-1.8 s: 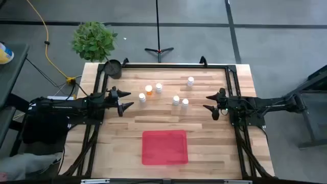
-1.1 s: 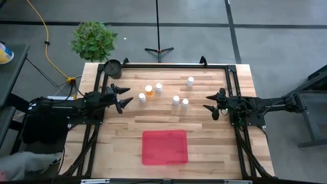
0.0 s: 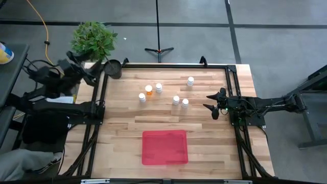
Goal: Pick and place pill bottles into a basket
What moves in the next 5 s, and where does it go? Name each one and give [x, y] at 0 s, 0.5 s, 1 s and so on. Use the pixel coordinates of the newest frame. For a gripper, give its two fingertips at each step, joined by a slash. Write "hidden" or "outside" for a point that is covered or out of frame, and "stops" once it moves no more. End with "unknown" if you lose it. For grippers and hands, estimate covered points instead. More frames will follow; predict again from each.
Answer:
robot's left gripper: [94, 47]/[103, 59] [83, 22]/[97, 38] [67, 2]/[84, 21] [96, 30]/[105, 44] [110, 51]/[114, 61] [122, 71]/[124, 79] [126, 79]/[127, 86] [135, 80]/[136, 88] [139, 83]/[140, 94] [142, 88]/[144, 99] [140, 91]/[143, 100]
robot's right gripper: [204, 104]/[206, 97] [204, 104]/[206, 98] [203, 106]/[206, 99] [204, 107]/[206, 100] [204, 107]/[206, 100] [204, 109]/[206, 103] [204, 111]/[206, 104] stops

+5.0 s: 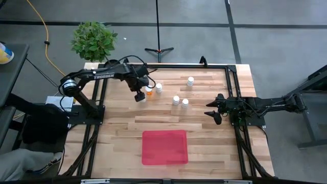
white pill bottle: [143, 98] [143, 98] [143, 98] hidden [144, 101] [145, 102] [146, 93] [147, 82] [146, 63] [141, 45] [130, 49]
robot's left gripper: [140, 91]/[143, 100] [139, 91]/[144, 100] [140, 92]/[145, 101] [141, 94]/[146, 102] [142, 96]/[145, 101] [144, 98]/[146, 102] [146, 96]/[148, 100] [145, 79]/[147, 83] [141, 60]/[144, 64] [137, 41]/[138, 47] [123, 43]/[119, 52]

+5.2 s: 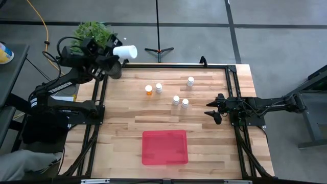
white pill bottle: [125, 52] [128, 75] [156, 111] [163, 128] [166, 126] [169, 135] hidden hidden hidden hidden hidden
robot's left gripper: [124, 48]/[118, 57] [130, 71]/[121, 79] [157, 107]/[150, 113] [162, 123]/[159, 128] [168, 121]/[166, 128] [169, 130]/[167, 137] [172, 128]/[171, 135] [174, 132]/[172, 139] [175, 134]/[174, 141] [176, 135]/[174, 142] [176, 137]/[174, 144]

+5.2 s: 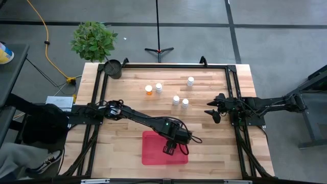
robot's left gripper: [178, 136]/[175, 144] [176, 135]/[173, 144] [186, 123]/[183, 135] [186, 93]/[186, 106] [175, 64]/[178, 77] [159, 44]/[163, 56] [131, 26]/[137, 39] [113, 21]/[120, 33] [107, 14]/[116, 25] [112, 14]/[118, 22] [117, 18]/[123, 26]

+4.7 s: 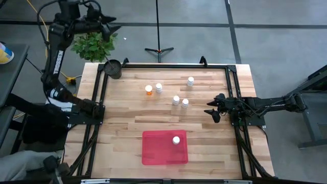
robot's left gripper: [116, 19]/[121, 27] [124, 26]/[128, 35] [131, 40]/[135, 49] [134, 49]/[137, 58] [137, 56]/[140, 64] [137, 64]/[139, 71] [142, 72]/[144, 79] [145, 75]/[146, 83] [145, 79]/[145, 87] [147, 79]/[146, 88] [148, 82]/[147, 90]

